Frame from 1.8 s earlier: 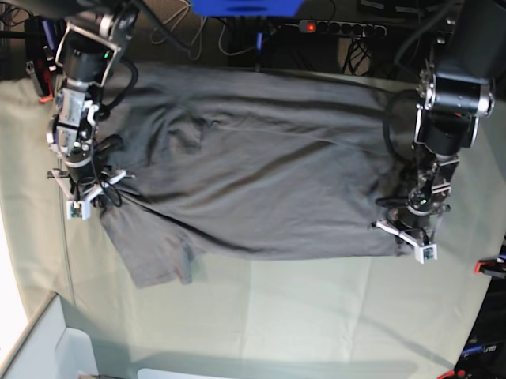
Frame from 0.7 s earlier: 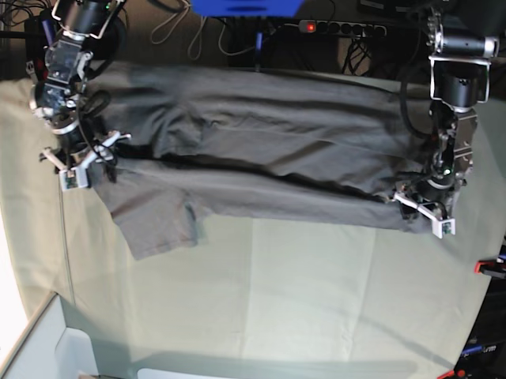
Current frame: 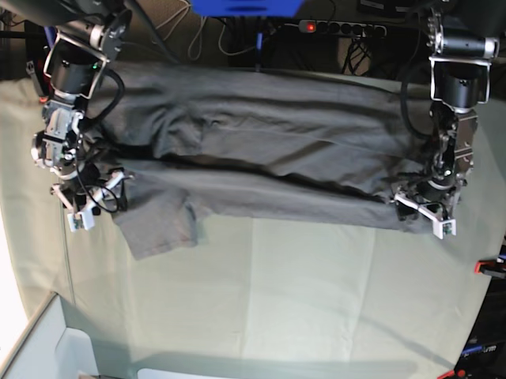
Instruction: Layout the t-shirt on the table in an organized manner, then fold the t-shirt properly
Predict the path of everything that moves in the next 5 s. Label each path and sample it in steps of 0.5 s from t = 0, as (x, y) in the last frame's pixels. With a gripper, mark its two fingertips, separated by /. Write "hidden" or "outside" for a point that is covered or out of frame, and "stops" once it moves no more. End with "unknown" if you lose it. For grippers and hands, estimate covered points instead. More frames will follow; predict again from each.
grey t-shirt: (245, 150) (247, 150) (248, 150) (248, 150) (248, 150) (255, 170) (255, 161) (248, 141) (247, 133) (244, 131) (244, 129)
robot's left gripper: (428, 209)/(403, 215) (435, 224)/(402, 231) (437, 226)/(406, 236) (434, 225)/(410, 233) (423, 233)/(422, 234) (420, 284)/(419, 284) (425, 265)/(424, 266) (430, 225)/(429, 225) (437, 205)/(435, 205) (431, 178)/(430, 178) (437, 175)/(425, 180)
robot's right gripper: (124, 209)/(102, 212) (129, 204)/(107, 208) (129, 204)/(107, 208) (126, 204)/(110, 207) (118, 206)/(116, 206) (99, 254)/(97, 254) (95, 223)/(93, 224) (103, 161)/(101, 162) (103, 129)/(101, 130) (102, 120)/(100, 120) (103, 109)/(101, 110)

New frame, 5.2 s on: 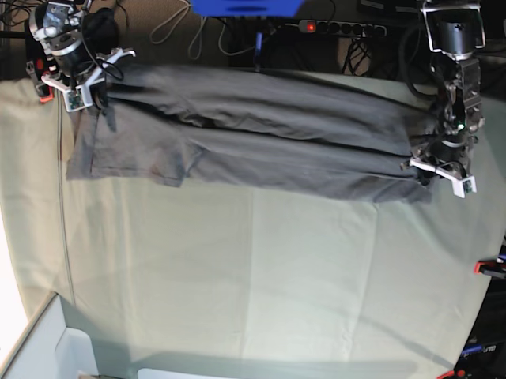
grey t-shirt: (244, 129) (244, 129) (244, 129) (244, 129) (244, 129) (243, 129) (235, 128) (214, 126) (202, 126) stops
robot's left gripper: (437, 175)/(424, 180) (437, 174)/(424, 179) (444, 170)/(416, 180) (446, 169)/(416, 180) (444, 168)/(425, 177) (441, 173)/(438, 175) (401, 188)/(397, 189) (264, 161)/(260, 161) (223, 159)/(220, 158) (201, 151)/(173, 138) (263, 187)/(240, 178)
robot's right gripper: (104, 105)/(103, 106) (123, 90)/(121, 90) (104, 88)/(85, 93) (85, 100)/(64, 104) (136, 116)/(116, 120) (126, 112)/(107, 115) (127, 112)/(107, 115) stops

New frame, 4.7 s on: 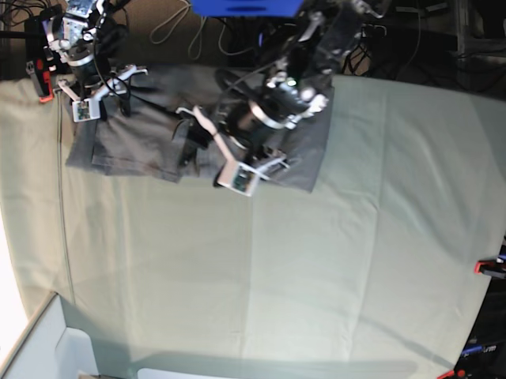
robot's left gripper: (214, 178)/(184, 162) (276, 160)/(257, 154) (206, 112)/(191, 97) (256, 159)/(238, 148) (385, 192)/(366, 190) (413, 188)/(395, 188) stops
robot's right gripper: (126, 113)/(107, 116) (127, 116)/(108, 119) (116, 116)/(95, 120) (101, 137)/(71, 139) (101, 122)/(74, 121) (106, 122)/(102, 122) (83, 142)/(81, 142) (95, 127)/(93, 127) (85, 105)/(83, 105) (92, 96)/(66, 96) (98, 108)/(72, 107)

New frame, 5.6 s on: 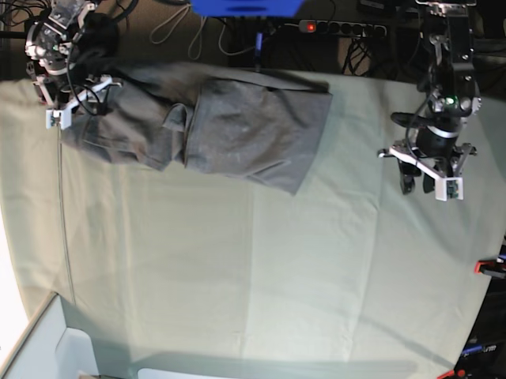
grey t-shirt: (200, 122) (189, 125) (188, 128) (211, 131) (233, 132) (239, 131) (238, 129) (239, 129) (239, 129) (240, 127) (241, 125)
robot's left gripper: (425, 189)/(407, 190) (425, 189)/(407, 190) (425, 189)/(407, 190) (426, 192)/(408, 193) (450, 190)/(433, 193) (457, 187)/(439, 190) (457, 189)/(439, 192) (455, 180)/(438, 183) (467, 178)/(450, 183) (474, 177)/(458, 183) (468, 176)/(447, 184)
robot's right gripper: (105, 109)/(82, 108) (95, 111)/(92, 111) (96, 148)/(93, 149) (175, 151)/(171, 153) (242, 141)/(239, 143) (269, 142)/(265, 145) (249, 153)/(221, 173) (216, 144)/(192, 158) (267, 88)/(251, 111) (226, 141)/(203, 160) (263, 94)/(244, 112)

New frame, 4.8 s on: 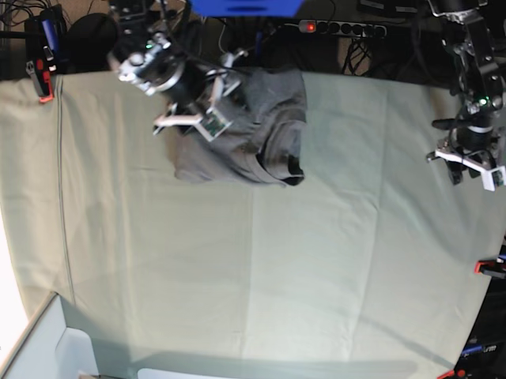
grey t-shirt: (240, 126) (241, 125) (236, 127) (231, 130) stops
robot's left gripper: (471, 175)/(455, 180) (475, 176)/(447, 186) (488, 168)/(461, 180) (482, 167)/(456, 179) (463, 175)/(436, 186) (326, 211)/(290, 208) (281, 195)/(278, 195) (287, 184)/(286, 184) (310, 212)/(310, 212) (354, 210)/(330, 219) (307, 141)/(274, 148)
robot's right gripper: (247, 111)/(226, 129) (247, 142)/(226, 161) (202, 165)/(181, 177) (212, 159)/(190, 175) (274, 96)/(256, 115) (284, 83)/(267, 102) (283, 84)/(267, 103) (284, 83)/(268, 102) (284, 84)/(268, 104) (260, 123)/(241, 144) (188, 157)/(165, 172)

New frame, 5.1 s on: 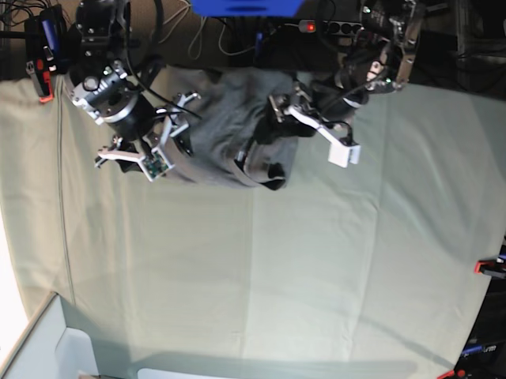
grey t-shirt: (230, 127) (230, 127) (232, 127) (219, 141) (198, 152) (184, 154) (185, 160) stops
robot's left gripper: (299, 134)/(265, 138) (300, 143)/(266, 148) (276, 134)/(271, 134) (250, 177)/(246, 175) (190, 194)/(187, 190) (183, 214)/(172, 199) (189, 269)/(168, 250) (351, 196)/(351, 196) (400, 73)/(400, 73) (388, 13)/(388, 13) outside
robot's right gripper: (188, 156)/(165, 171) (189, 156)/(166, 171) (189, 155)/(166, 170) (176, 161)/(153, 175) (96, 165)/(73, 171) (75, 148)/(52, 151) (78, 127)/(56, 131) (84, 75)/(83, 75) (104, 27)/(103, 27) outside outside

